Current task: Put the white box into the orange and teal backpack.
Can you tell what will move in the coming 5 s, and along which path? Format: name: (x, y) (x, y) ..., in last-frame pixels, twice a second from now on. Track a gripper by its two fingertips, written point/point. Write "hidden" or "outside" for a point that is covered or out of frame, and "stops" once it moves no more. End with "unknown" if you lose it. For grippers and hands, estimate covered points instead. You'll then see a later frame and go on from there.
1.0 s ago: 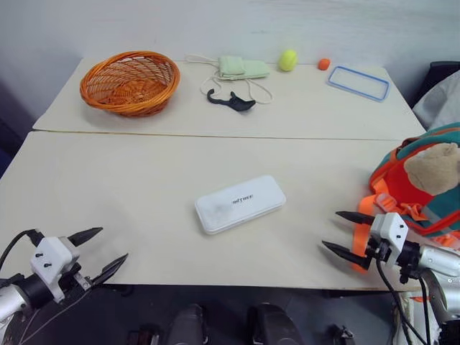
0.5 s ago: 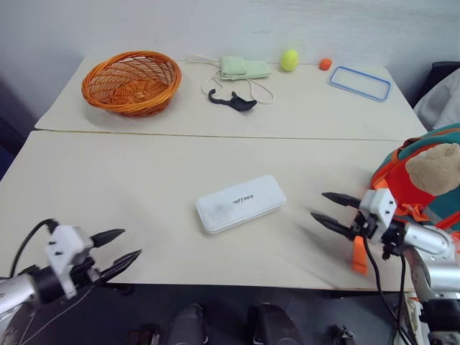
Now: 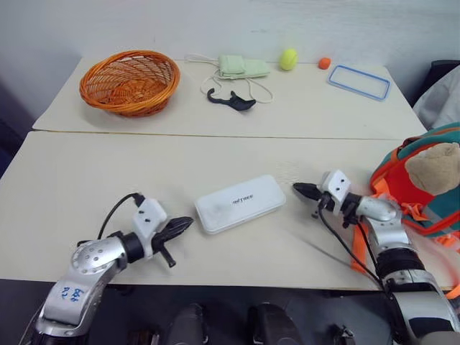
white box: (241, 204) (240, 209) (241, 211) (241, 211) (240, 213) (240, 213) (239, 213) (230, 210) (222, 206) (224, 198) (229, 206)
left gripper: (193, 218)/(194, 221) (195, 217)/(196, 220) (188, 216)/(189, 218) (192, 214)/(193, 217) (193, 213)/(194, 216) (167, 212)/(165, 214) (200, 204)/(190, 213) (206, 207)/(197, 212) (208, 211)/(201, 210) (211, 214)/(204, 206) (215, 223)/(208, 213)
right gripper: (293, 185)/(293, 187) (284, 203)/(284, 206) (290, 225)/(289, 227) (285, 208)/(285, 210) (286, 224)/(286, 226) (298, 216)/(298, 218) (282, 206)/(282, 208) (300, 209)/(294, 217) (325, 212)/(313, 228) (436, 245)/(400, 259) (424, 204)/(420, 208)

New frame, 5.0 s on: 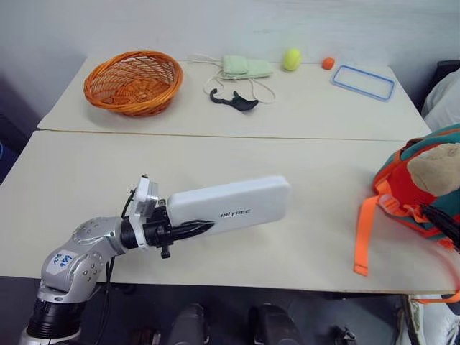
white box: (229, 206) (194, 171) (197, 164) (201, 158) (218, 156) (277, 146) hidden hidden hidden hidden hidden
orange and teal backpack: (430, 183) (411, 170) (370, 167) (328, 164) (306, 163) (308, 163) (303, 166) (304, 168) (301, 168) (298, 167) (294, 166)
plush bear keychain: (436, 169) (379, 137) (339, 153) (298, 169) (267, 175) (249, 162) (239, 169) (255, 180) (253, 177) (229, 153) (194, 162)
left gripper: (215, 223)/(208, 213) (188, 191)/(180, 184) (188, 186)/(182, 177) (189, 181)/(183, 170) (202, 177)/(197, 165) (272, 158)/(269, 145) (259, 162)/(256, 143) (219, 189)/(217, 146) (256, 200)/(250, 155) (224, 161)/(218, 145) (193, 169)/(186, 155)
right gripper: (424, 204)/(420, 208) (370, 167)/(354, 181) (344, 175)/(328, 191) (318, 184)/(303, 200) (302, 190)/(286, 206) (296, 191)/(281, 208) (289, 195)/(273, 212) (290, 197)/(274, 214) (287, 196)/(271, 214) stops

